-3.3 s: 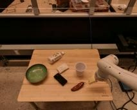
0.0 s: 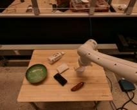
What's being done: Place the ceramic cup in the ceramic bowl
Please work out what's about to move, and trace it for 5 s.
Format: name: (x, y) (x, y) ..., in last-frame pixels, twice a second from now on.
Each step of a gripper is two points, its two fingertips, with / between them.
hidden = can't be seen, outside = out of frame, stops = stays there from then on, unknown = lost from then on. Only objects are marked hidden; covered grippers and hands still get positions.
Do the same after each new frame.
white ceramic cup: (80, 69) (80, 69) (80, 69) (80, 69) (78, 69) (74, 70) (70, 70) (66, 70) (62, 70) (58, 70) (54, 71)
robot's right gripper: (90, 66)/(76, 70) (90, 64)/(76, 67) (92, 62)/(78, 64) (94, 64)/(81, 64) (92, 66)/(80, 67) (92, 68)/(79, 69) (88, 68)/(78, 69) (84, 67)/(79, 67) (77, 65)/(74, 65) (67, 66)/(63, 67) (56, 69)/(53, 71)

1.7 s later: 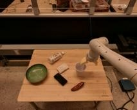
white ceramic cup: (80, 69) (76, 70) (72, 70) (68, 70) (64, 70) (60, 70) (56, 70) (52, 71) (48, 71) (44, 71) (40, 71)
robot's right gripper: (94, 64)/(81, 65) (92, 67)/(80, 68) (89, 68)/(78, 69) (87, 68)/(77, 69) (82, 66)/(79, 67) (73, 65)/(70, 65) (60, 68)/(56, 69) (55, 68)/(52, 70) (50, 67)/(47, 69) (48, 66)/(45, 68) (47, 67)/(44, 69)

